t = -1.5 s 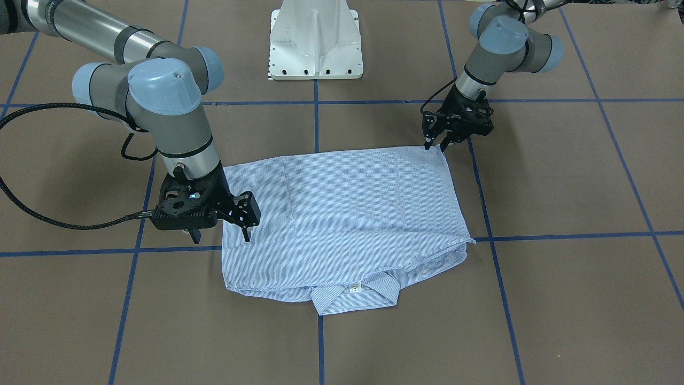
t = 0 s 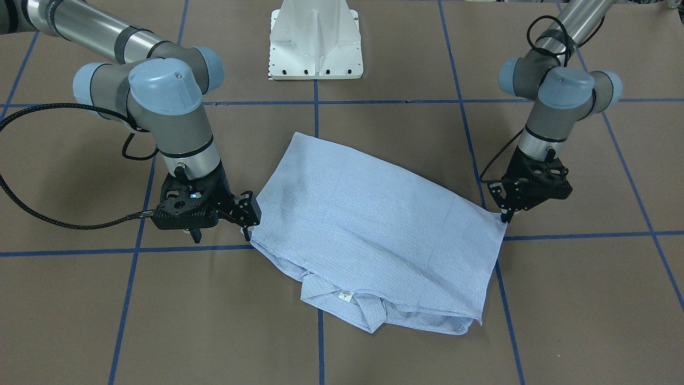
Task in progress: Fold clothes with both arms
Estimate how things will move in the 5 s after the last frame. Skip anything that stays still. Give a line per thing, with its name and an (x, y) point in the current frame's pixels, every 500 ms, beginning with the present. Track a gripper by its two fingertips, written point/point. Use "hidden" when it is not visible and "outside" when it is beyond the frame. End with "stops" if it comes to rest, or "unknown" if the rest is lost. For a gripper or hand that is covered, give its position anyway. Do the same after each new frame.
light blue striped shirt: (374, 240) (393, 264) (396, 269) stops
robot's left gripper: (503, 219)/(503, 219) (524, 309)/(524, 309) (500, 356)/(500, 356) (522, 330)/(490, 320) (535, 315)/(490, 302) (534, 310)/(490, 299) (536, 309)/(491, 297) (536, 308)/(491, 297) (536, 308)/(492, 297) (536, 308)/(492, 297) (533, 303)/(489, 291)
robot's right gripper: (248, 238)/(201, 240) (250, 237)/(204, 239) (258, 232)/(213, 234) (293, 217)/(251, 215) (312, 195)/(279, 185) (316, 189)/(289, 178) (316, 195)/(290, 184) (319, 197)/(296, 187) (319, 196)/(298, 188) (315, 195)/(305, 190) (316, 185)/(315, 185)

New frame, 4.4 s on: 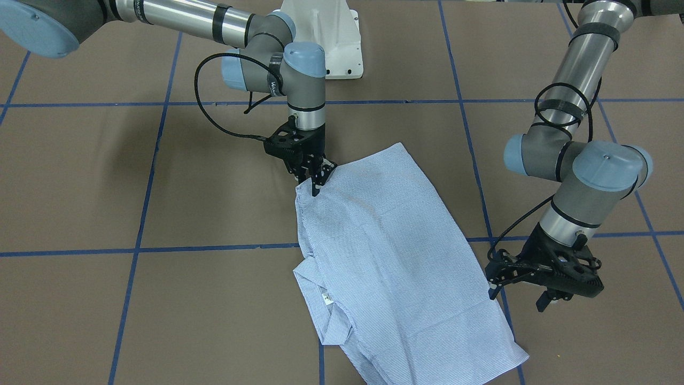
light blue striped shirt: (398, 274) (398, 274) (398, 274) (398, 274) (398, 274) (398, 274) (398, 274) (397, 274) (391, 264) (369, 221) (347, 178)
robot's left gripper: (536, 308)/(492, 297) (533, 306)/(489, 293) (503, 247)/(465, 235) (444, 175)/(413, 166) (421, 163)/(396, 158) (411, 157)/(392, 156) (406, 153)/(387, 151) (404, 153)/(387, 151) (394, 152)/(394, 152) (387, 133)/(387, 133) (384, 68)/(384, 68)
robot's right gripper: (316, 195)/(303, 190) (316, 186)/(315, 186) (316, 182)/(315, 182) (316, 182)/(315, 182) (317, 182)/(316, 181) (316, 182)/(315, 182) (316, 182)/(315, 182) (316, 182)/(315, 182) (315, 183)/(314, 183) (293, 167)/(292, 166) (280, 98)/(279, 98)

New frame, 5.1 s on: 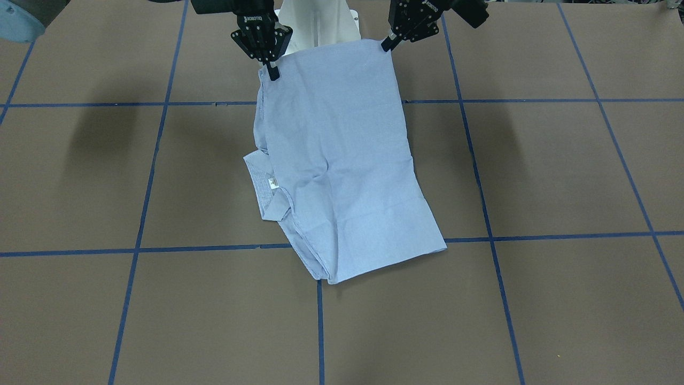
light blue striped shirt: (341, 166) (340, 157) (345, 171) (351, 188) (357, 205) (360, 210) (363, 213) stops
robot's left gripper: (385, 53)/(384, 52) (392, 51)/(392, 51) (399, 105)/(398, 105) (416, 163)/(416, 163) (434, 218)/(433, 218) (442, 240)/(442, 240) (454, 244)/(439, 245) (507, 238)/(463, 234) (600, 201)/(549, 189) outside outside
robot's right gripper: (275, 82)/(274, 82) (279, 78)/(277, 78) (304, 123)/(303, 123) (335, 194)/(333, 194) (336, 231)/(335, 231) (327, 240)/(326, 239) (333, 245)/(317, 241) (327, 245)/(284, 237) (189, 217)/(137, 218) outside outside

